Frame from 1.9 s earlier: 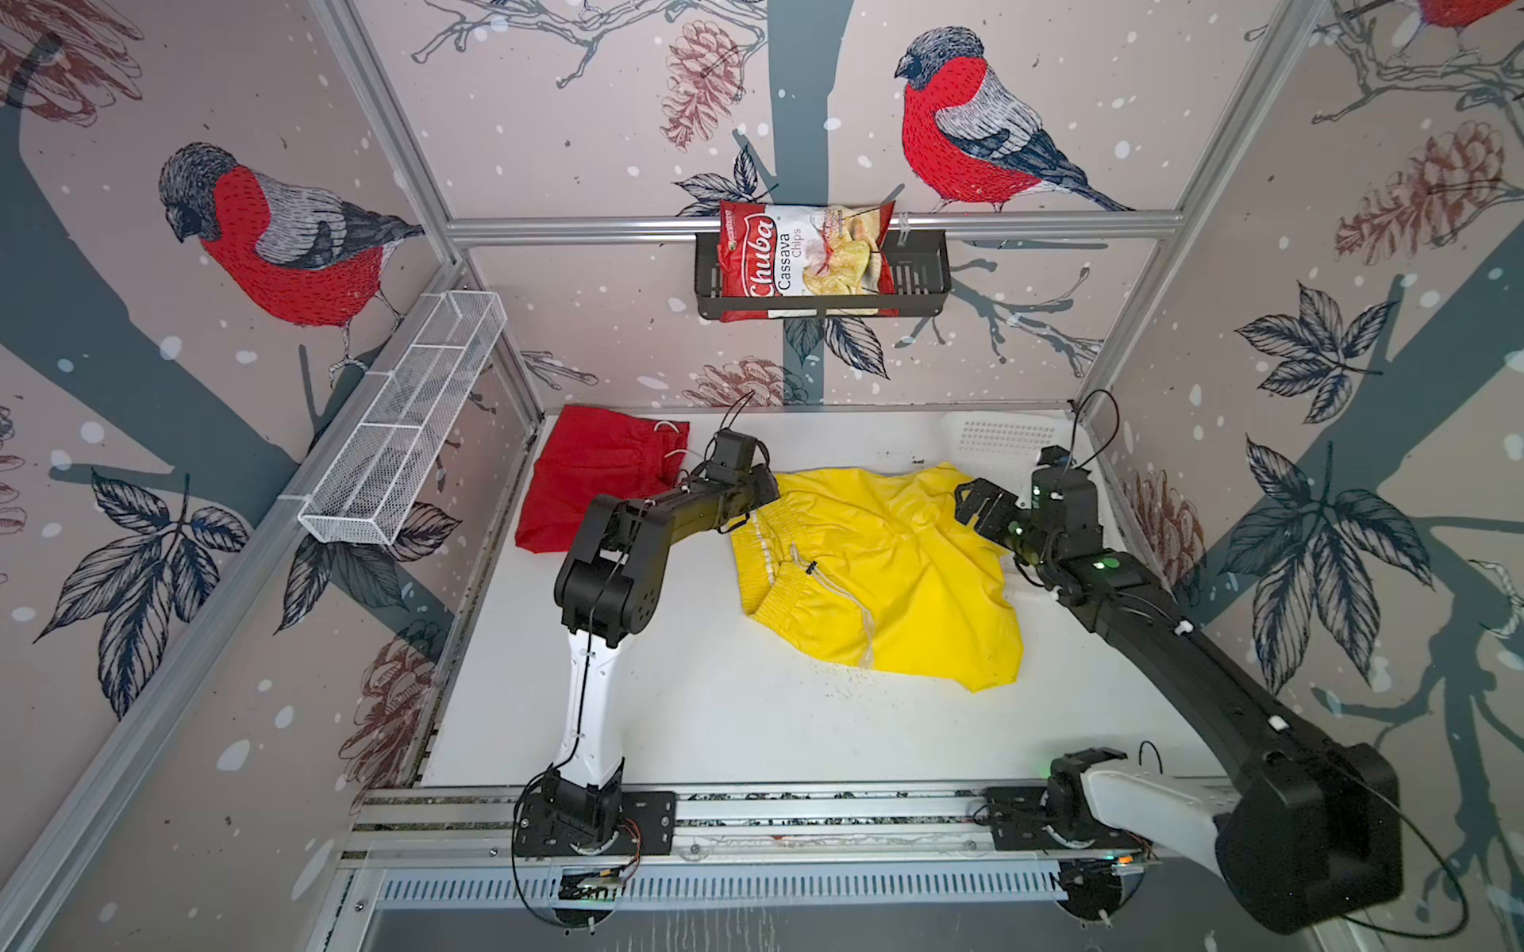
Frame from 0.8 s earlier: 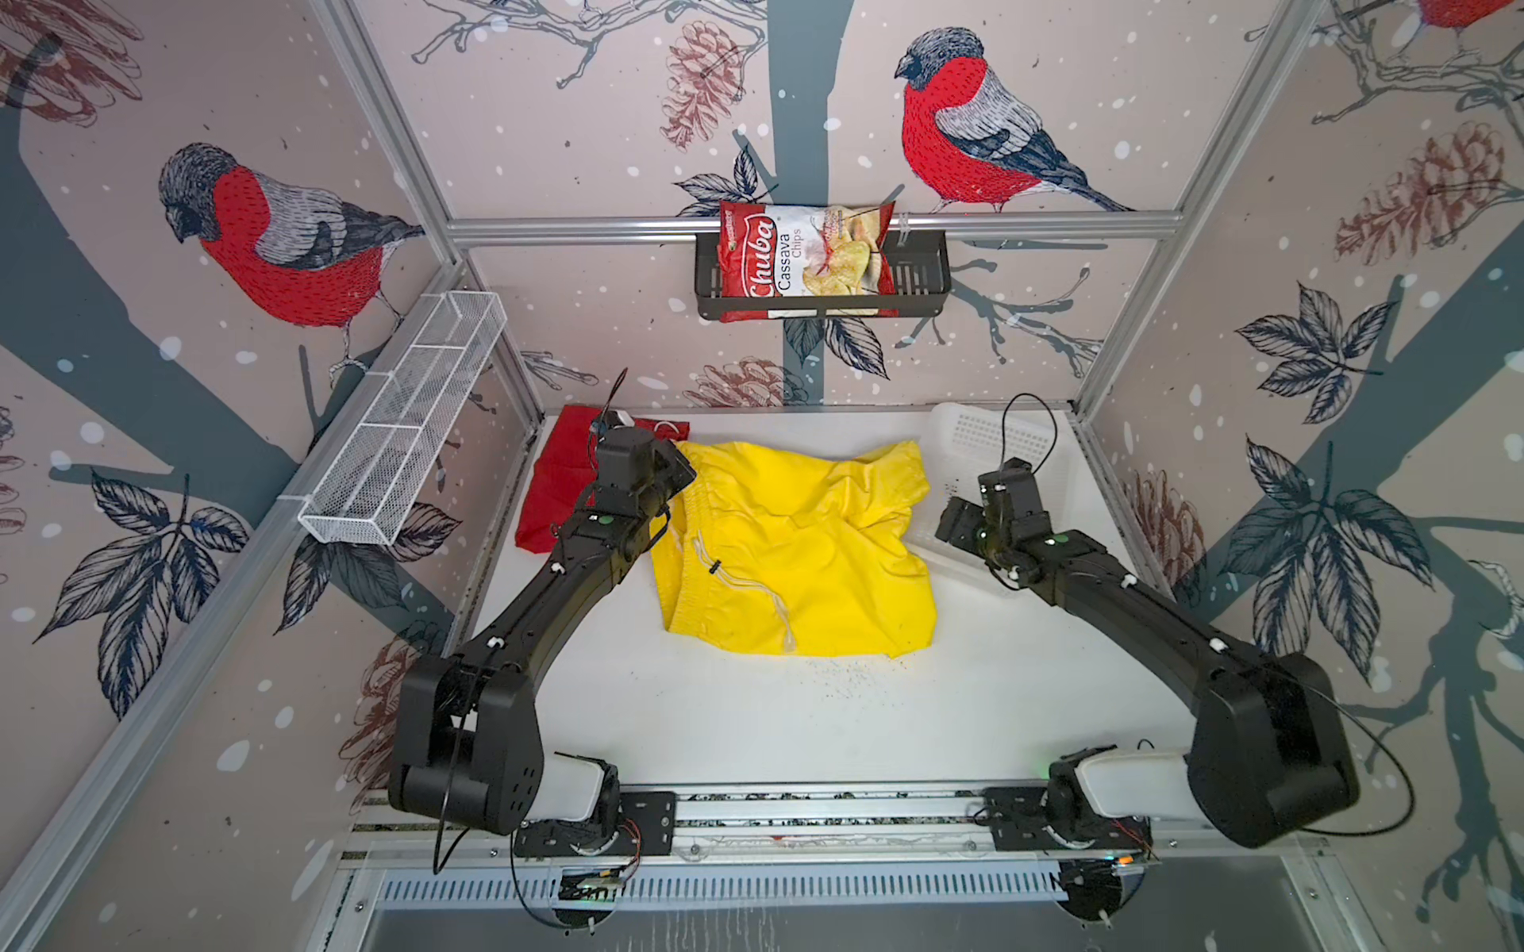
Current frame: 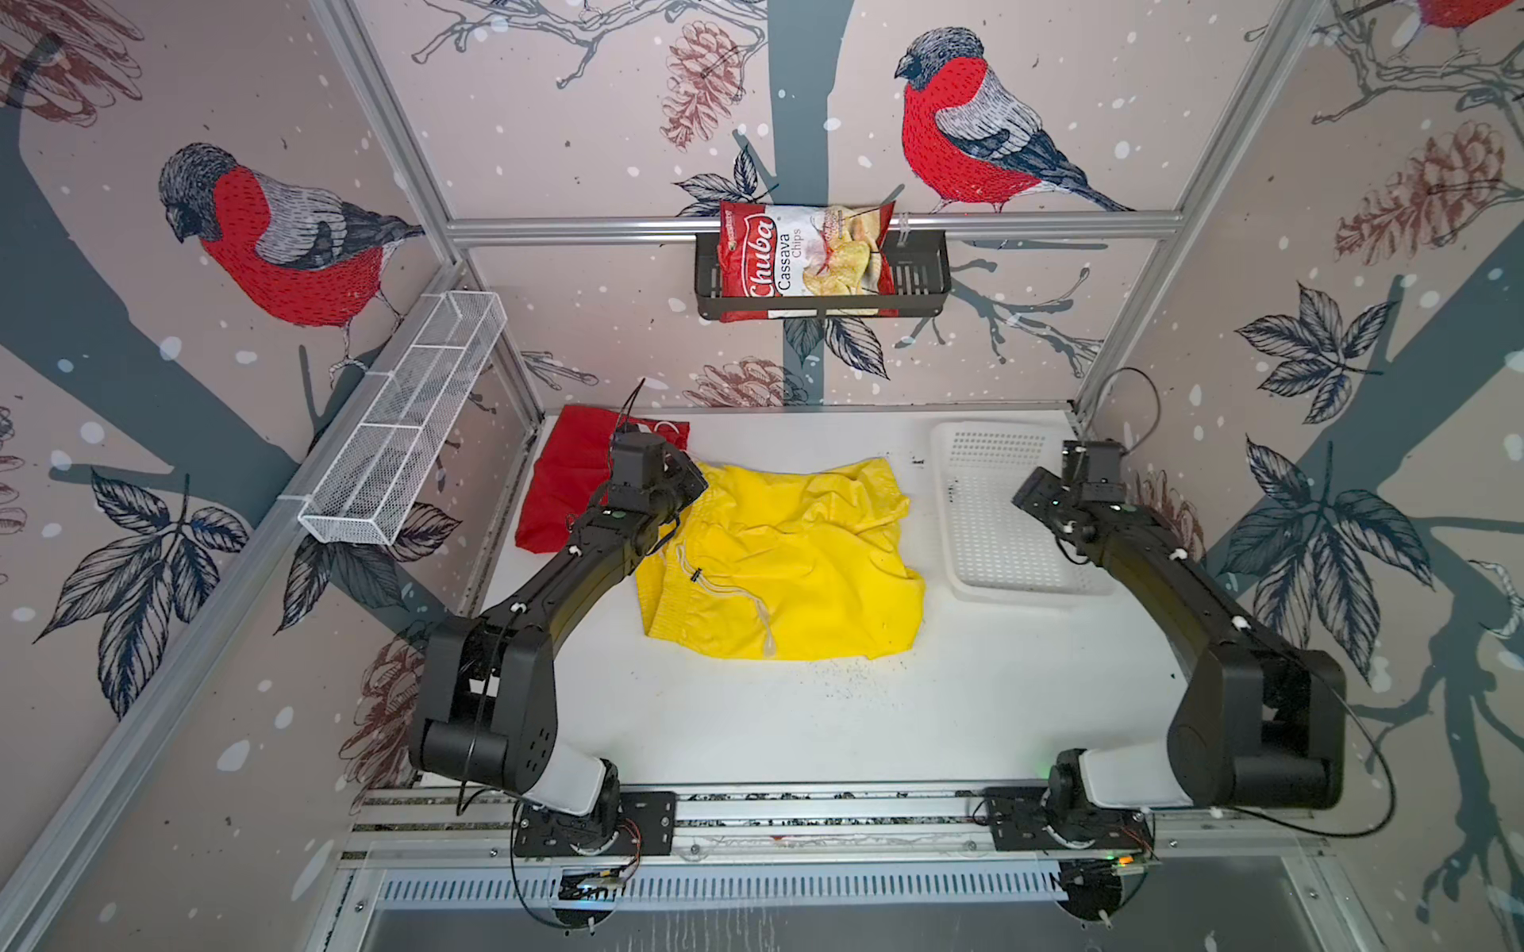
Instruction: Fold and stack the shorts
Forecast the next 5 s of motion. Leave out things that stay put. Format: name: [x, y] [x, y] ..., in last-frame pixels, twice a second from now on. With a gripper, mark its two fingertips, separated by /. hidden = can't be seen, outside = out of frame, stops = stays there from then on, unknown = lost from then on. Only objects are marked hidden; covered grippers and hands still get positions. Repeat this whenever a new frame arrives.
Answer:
yellow shorts: [781, 564] [781, 564] [781, 564] [783, 560] [795, 529] [788, 529] [758, 545] [735, 559] [712, 573] [778, 520] [800, 555]
white plastic basket: [1019, 509] [1019, 509] [1027, 485] [1044, 484] stops
robot's left gripper: [695, 471]/[697, 470] [704, 473]/[705, 472] [709, 477]/[710, 475] [703, 465]/[704, 464] [731, 407]/[733, 406] [724, 395]/[724, 395] [633, 434]/[633, 433] [629, 463]/[630, 462] [633, 469]/[634, 468] [632, 448]/[633, 446] [651, 514]/[652, 513]
robot's right gripper: [1025, 489]/[1068, 518] [921, 497]/[953, 502] [944, 481]/[954, 480] [948, 442]/[996, 448] [900, 469]/[924, 471] [944, 487]/[981, 495] [860, 522]/[890, 523] [824, 493]/[853, 495] [808, 494]/[808, 494] [958, 378]/[959, 379] [972, 575]/[973, 575]

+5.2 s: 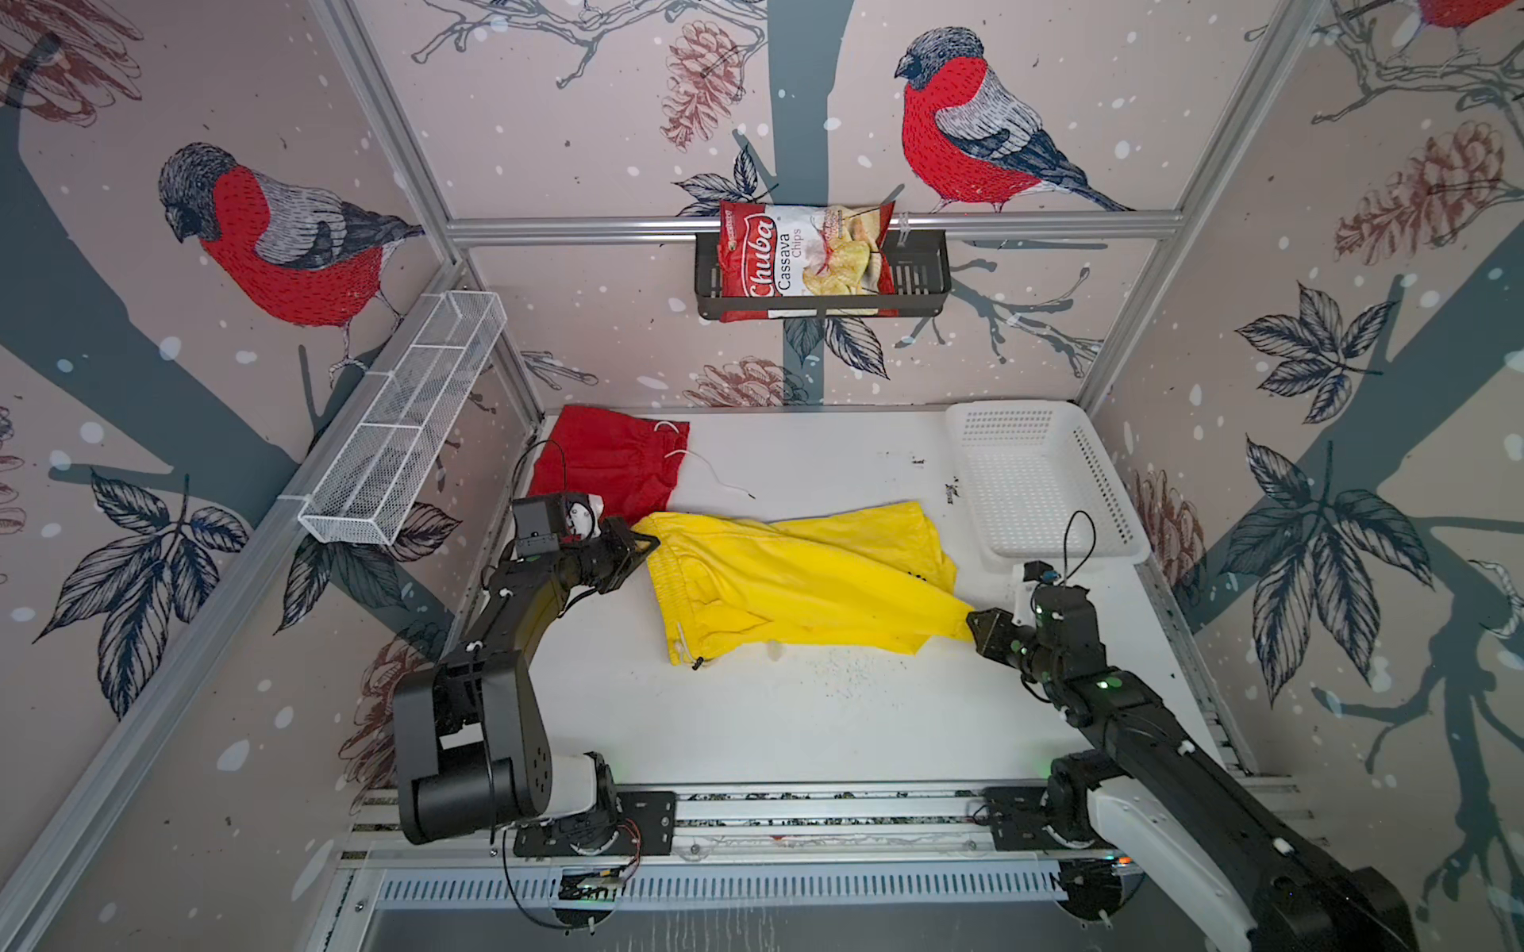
yellow shorts: [800, 581] [800, 585] [800, 585] [806, 574] [818, 552] [825, 548] [819, 576] [812, 587] [807, 593] [810, 580] [816, 543]
robot's left gripper: [656, 542]/[657, 541] [656, 564]/[657, 563] [655, 564]/[656, 562] [653, 564]/[654, 563] [646, 515]/[647, 514] [654, 508]/[655, 507] [678, 559]/[679, 558] [660, 614]/[674, 599] [652, 593]/[677, 569] [665, 600]/[681, 585] [664, 486]/[665, 485]
robot's right gripper: [967, 617]/[976, 621] [965, 555]/[999, 569] [907, 535]/[944, 546] [910, 522]/[912, 522] [989, 446]/[990, 447] [994, 474]/[999, 476] [971, 512]/[975, 514] [952, 584]/[979, 596] [946, 594]/[967, 605] [950, 594]/[952, 595] [984, 512]/[986, 513]

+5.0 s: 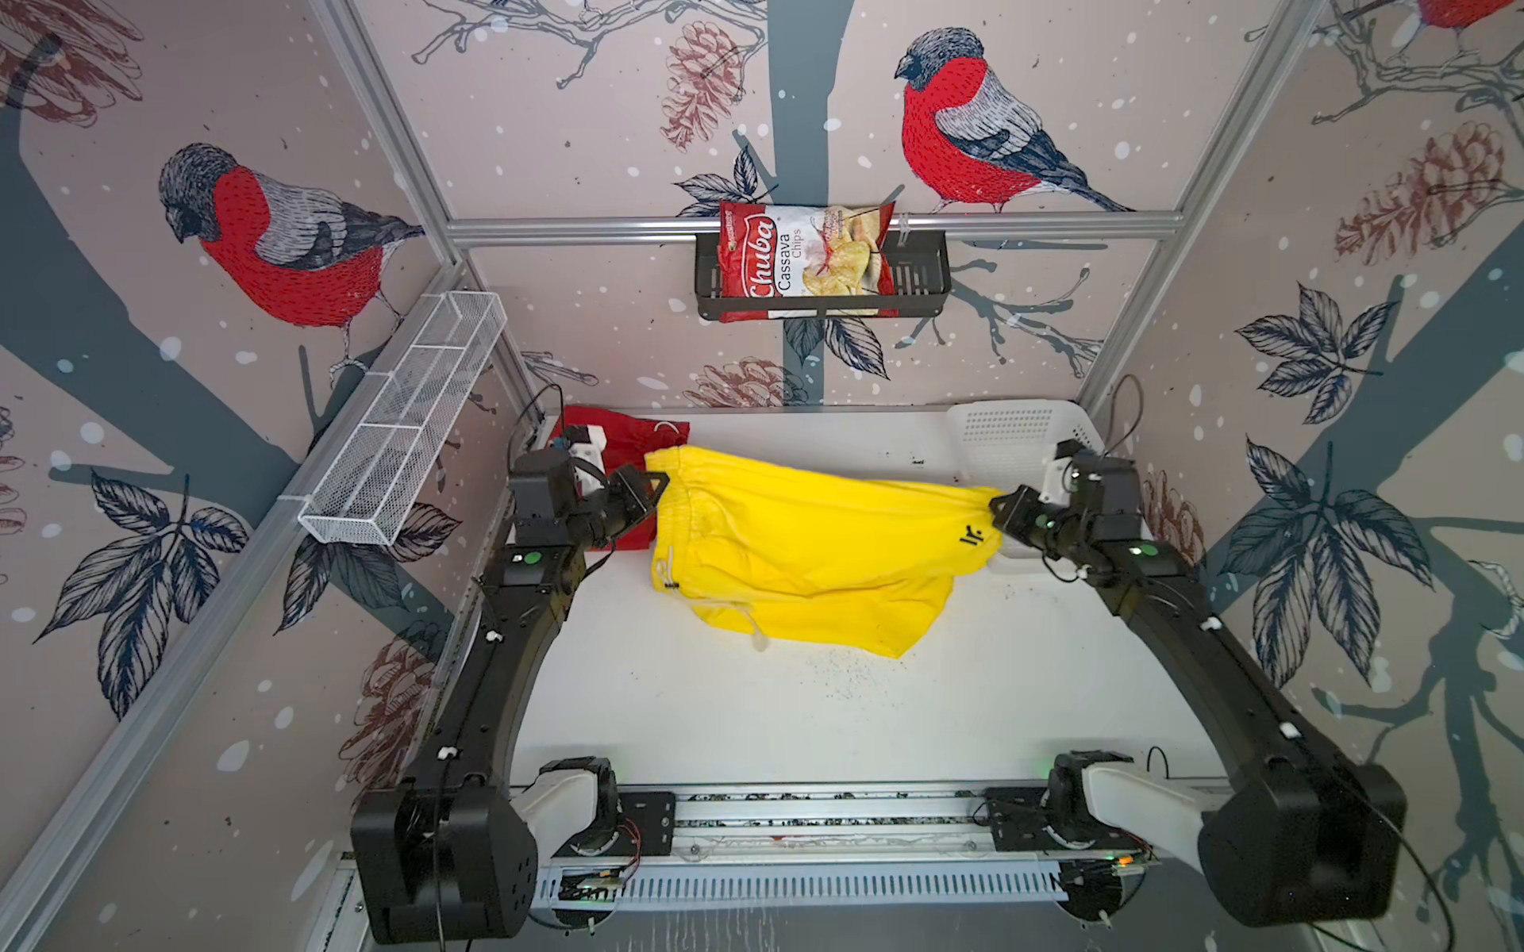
yellow shorts: [817, 540] [857, 490] [869, 524] [831, 566] [821, 564] [819, 546] stops
robot's left gripper: [663, 477]/[664, 476] [660, 405]/[661, 405] [678, 425]/[678, 424] [688, 462]/[689, 461] [699, 455]/[700, 454] [693, 446]/[694, 445] [673, 444]/[691, 425] [700, 461]/[715, 447] [715, 486]/[729, 473] [724, 482]/[738, 470] [704, 489]/[719, 478]
robot's right gripper: [993, 503]/[994, 503] [1124, 397]/[1125, 398] [1131, 366]/[1132, 367] [989, 442]/[991, 443] [970, 435]/[972, 435] [951, 404]/[953, 405] [921, 397]/[952, 403] [950, 466]/[985, 476] [964, 489]/[980, 492] [964, 452]/[988, 455] [968, 465]/[1011, 474]

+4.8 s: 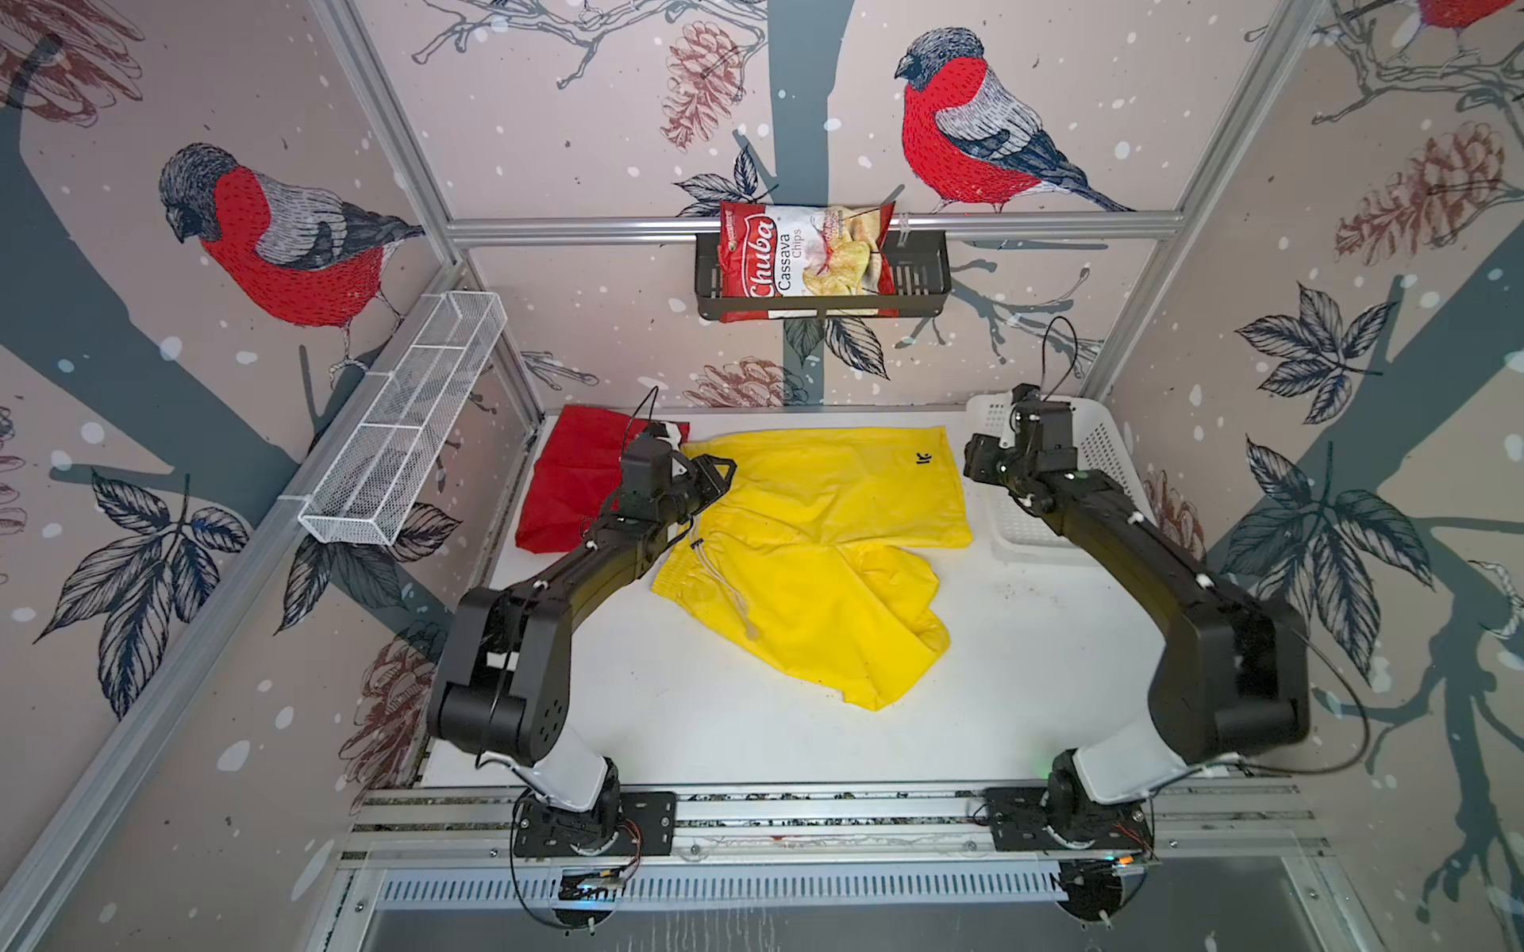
robot's left gripper: [720, 474]/[734, 463] [679, 542]/[698, 530] [675, 606]/[703, 587] [682, 603]/[703, 589] [679, 594]/[681, 593] [673, 597]/[674, 596] [681, 602]/[682, 602] stops
robot's right gripper: [966, 448]/[1001, 455] [966, 538]/[1002, 548] [925, 615]/[969, 624] [911, 576]/[935, 581] [939, 531]/[940, 531] [938, 506]/[972, 510] [928, 654]/[970, 663] [926, 660]/[935, 664] [940, 603]/[974, 616] [935, 656]/[947, 661] [954, 554]/[956, 554]

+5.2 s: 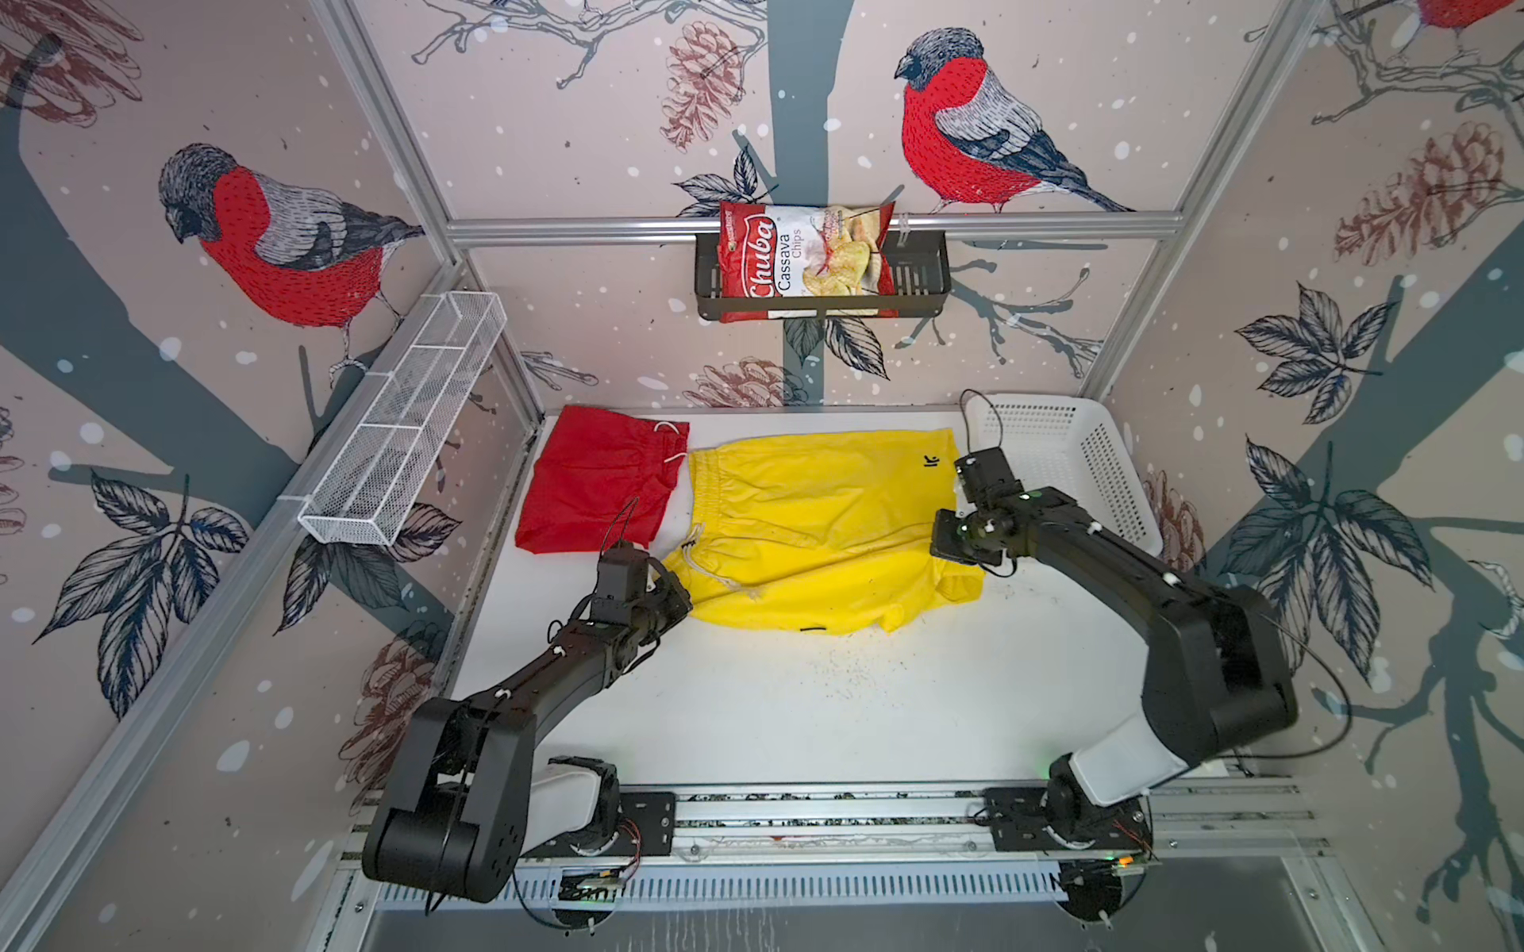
robot's right gripper: [938, 548]/[940, 548] [893, 572]/[924, 576] [940, 614]/[954, 617] [933, 651]/[958, 660] [925, 592]/[926, 592] [964, 560]/[974, 562] [946, 638]/[977, 644] [927, 695]/[939, 699] [970, 544]/[971, 544] [948, 599]/[978, 603] [911, 594]/[941, 598]

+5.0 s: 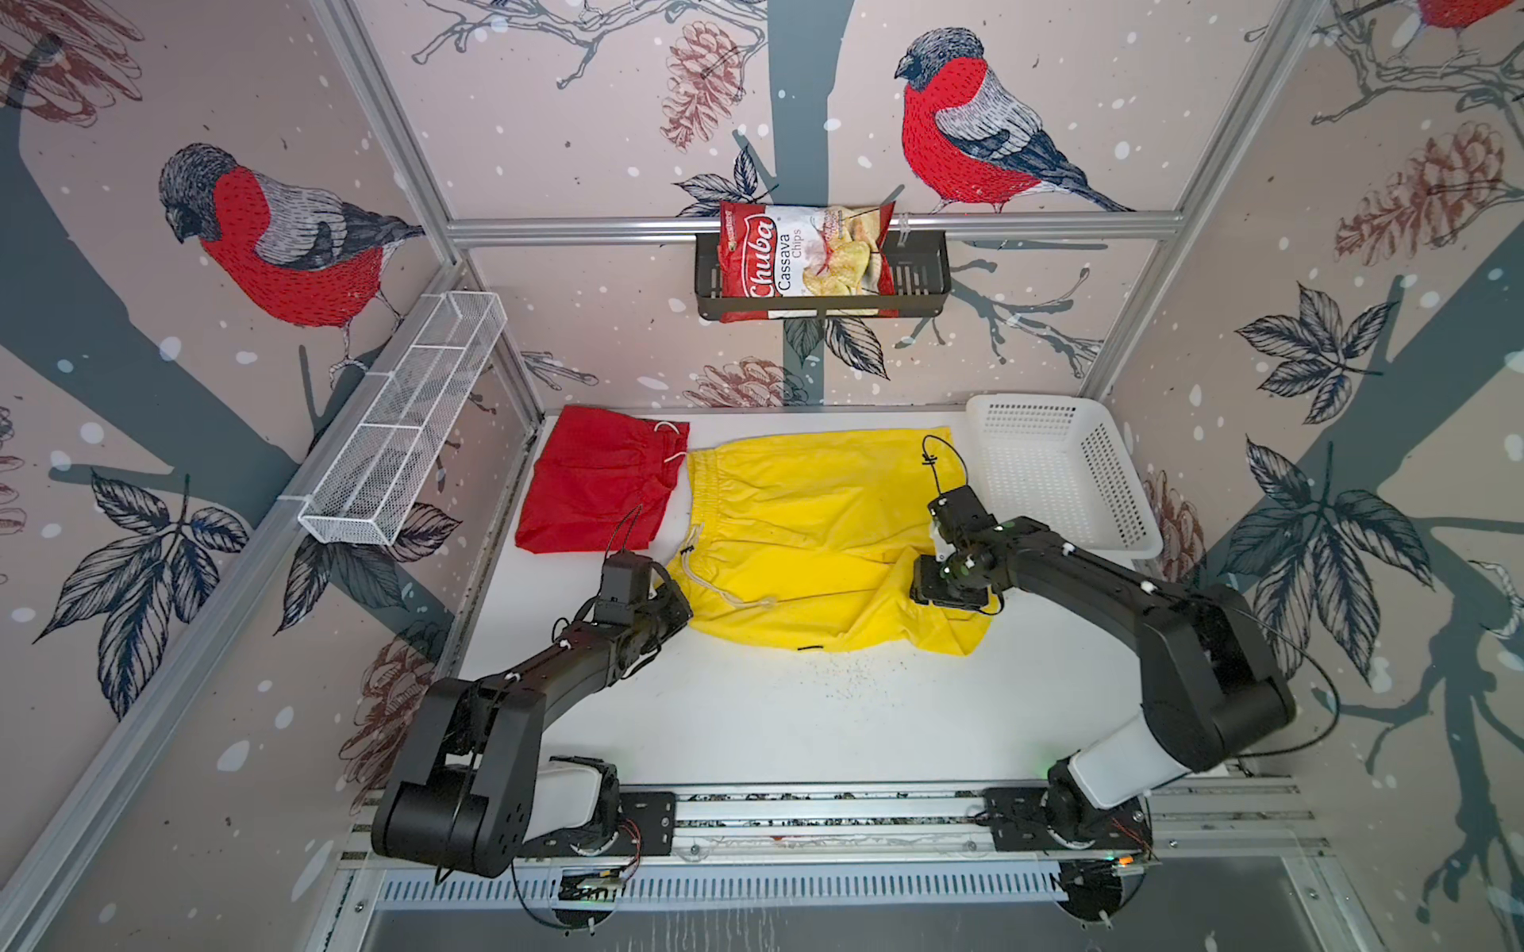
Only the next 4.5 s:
yellow shorts: [831, 543] [831, 543] [835, 550] [841, 565] [837, 577] [829, 593] stops
robot's left gripper: [686, 606]/[687, 605] [687, 609]/[687, 608] [688, 608]/[688, 607] [688, 607]/[689, 606] [685, 616]/[686, 616] [651, 622]/[672, 605] [705, 607]/[719, 599] [751, 609]/[766, 604] stops
robot's right gripper: [911, 594]/[941, 598] [916, 591]/[917, 591] [939, 614]/[940, 615] [951, 712]/[981, 729] [985, 621]/[986, 621] [974, 597]/[982, 601] [970, 607]/[986, 618] [960, 620]/[972, 628] [960, 598]/[977, 609] [960, 613]/[970, 620]

